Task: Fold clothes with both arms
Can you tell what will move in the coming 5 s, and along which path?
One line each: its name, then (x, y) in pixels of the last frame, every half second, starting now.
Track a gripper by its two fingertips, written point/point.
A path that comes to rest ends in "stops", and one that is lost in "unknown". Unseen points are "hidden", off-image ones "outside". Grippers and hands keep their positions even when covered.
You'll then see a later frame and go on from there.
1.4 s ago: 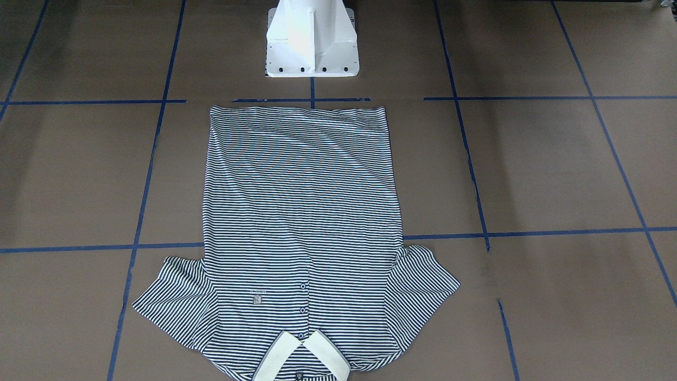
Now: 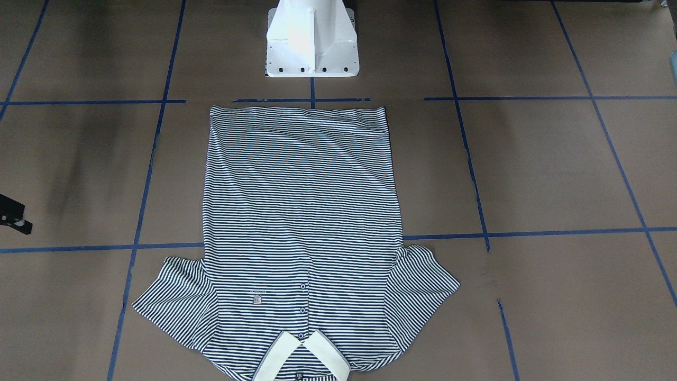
robot's left gripper: outside outside/(632, 216) (656, 235)/(607, 222) (651, 234)/(602, 221) (651, 233)/(602, 220) (651, 233)/(602, 219) (650, 233)/(601, 219) (650, 233)/(601, 219) (650, 233)/(601, 219) (648, 233)/(599, 219) (615, 237)/(568, 226)
robot's right gripper: (27, 230)/outside (123, 262)/(79, 269) (155, 295)/(112, 302) (162, 298)/(119, 304) (158, 299)/(121, 304) (148, 303)/(135, 305) (150, 305)/(148, 305) (177, 294)/(176, 295) (229, 293)/(227, 293) (257, 299)/(241, 303) (256, 302)/(212, 311)

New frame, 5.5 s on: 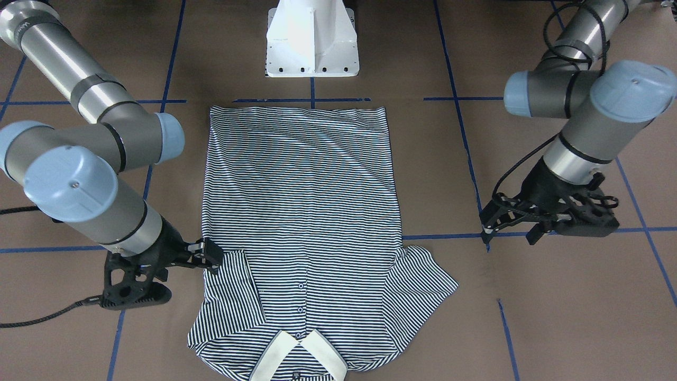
robot's left gripper: (530, 242)/(487, 240) (484, 269)/(444, 274) (465, 282)/(427, 288) (465, 283)/(430, 289) (464, 284)/(432, 289) (458, 286)/(437, 289) (445, 288)/(445, 289) (422, 282)/(422, 282) (388, 286)/(387, 286) (358, 293)/(357, 293) (351, 295)/(348, 296)
robot's right gripper: (216, 271)/(170, 278) (178, 222)/(129, 230) (172, 219)/(124, 227) stops

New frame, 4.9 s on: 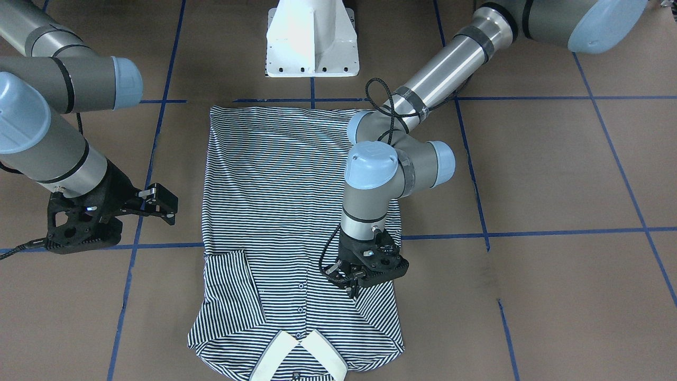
robot's left gripper: (351, 295)/(350, 295) (354, 293)/(338, 298) (364, 258)/(325, 265) (407, 195)/(366, 196) (420, 168)/(379, 168) (418, 167)/(376, 166) (417, 166)/(374, 165) (416, 166)/(374, 165) (418, 167)/(376, 166) (416, 140)/(381, 144) (397, 107)/(368, 117)
robot's right gripper: (172, 221)/(124, 229) (172, 221)/(124, 229) (174, 208)/(128, 214) (201, 154)/(161, 154) (228, 126)/(195, 124) (233, 120)/(201, 116) (234, 117)/(202, 113) (224, 117)/(214, 116) (221, 114)/(220, 114) (225, 109)/(224, 109) (227, 107)/(227, 107)

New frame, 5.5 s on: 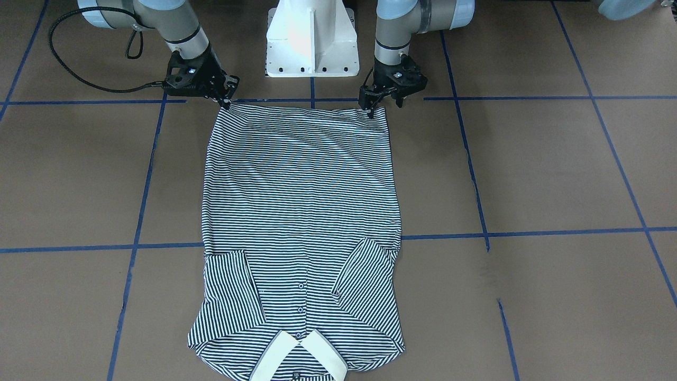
striped polo shirt: (300, 248) (300, 248) (300, 247) (300, 247) (302, 235) (309, 204) (314, 189) (315, 201) (317, 213) (318, 221) (318, 228)
robot's left gripper: (397, 108)/(370, 117) (396, 110)/(372, 120) (389, 113)/(375, 118) (382, 114)/(381, 115) (381, 100)/(380, 100) (381, 62)/(380, 62) (384, 43)/(383, 43) (393, 70)/(392, 70) (412, 110)/(411, 110) (422, 161)/(421, 161) (430, 164)/(429, 165)
robot's right gripper: (228, 108)/(227, 108) (228, 108)/(227, 108) (227, 109)/(226, 109) (227, 109)/(226, 109) (225, 104)/(224, 104) (223, 73)/(223, 73) (225, 56)/(224, 57) (219, 97)/(219, 97) (217, 155)/(217, 155) (214, 195)/(213, 195) (206, 207)/(205, 207)

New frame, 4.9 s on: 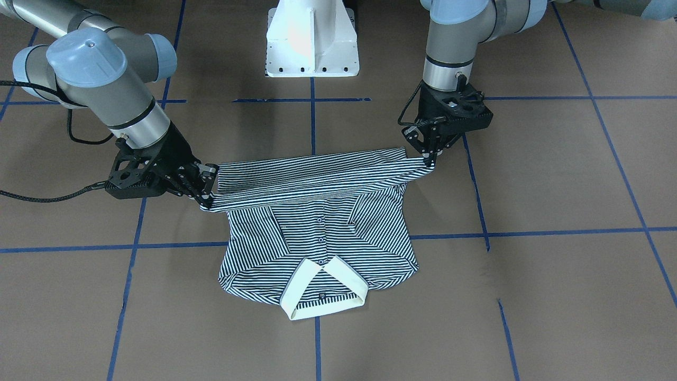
robot's left gripper: (429, 165)/(428, 165) (433, 163)/(432, 163) (438, 186)/(437, 187) (440, 234)/(439, 234) (439, 256)/(438, 256) (432, 258)/(430, 259) (436, 256)/(422, 260) (444, 247)/(408, 255) (437, 231)/(398, 238) (433, 226)/(395, 233) (431, 224)/(392, 231)
robot's right gripper: (210, 205)/(209, 205) (201, 213)/(200, 214) (206, 237)/(205, 237) (207, 262)/(207, 262) (213, 276)/(212, 276) (216, 279)/(215, 279) (227, 278)/(209, 277) (235, 269)/(195, 269) (234, 219)/(198, 217) (241, 194)/(206, 191) (241, 188)/(208, 186)

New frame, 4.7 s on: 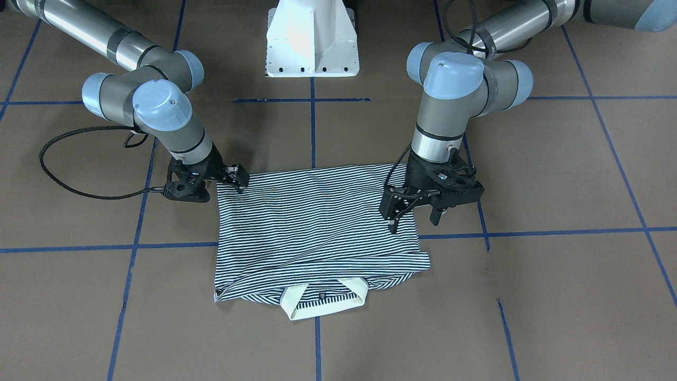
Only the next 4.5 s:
striped polo shirt: (318, 235) (310, 227) (301, 219) (290, 208) (263, 170) (248, 148) stops
robot's left gripper: (432, 224)/(393, 231) (431, 223)/(392, 230) (429, 223)/(391, 230) (420, 215)/(381, 221) (406, 206)/(367, 209) (389, 187)/(350, 189) (369, 145)/(337, 154) (363, 124)/(336, 137) (361, 122)/(337, 136) (358, 128)/(340, 138)
robot's right gripper: (241, 191)/(206, 188) (239, 188)/(213, 186) (228, 183)/(227, 183) (209, 145)/(208, 145) (196, 85)/(195, 85) (209, 65)/(191, 66) (217, 86)/(183, 88) (213, 99)/(179, 102) stops

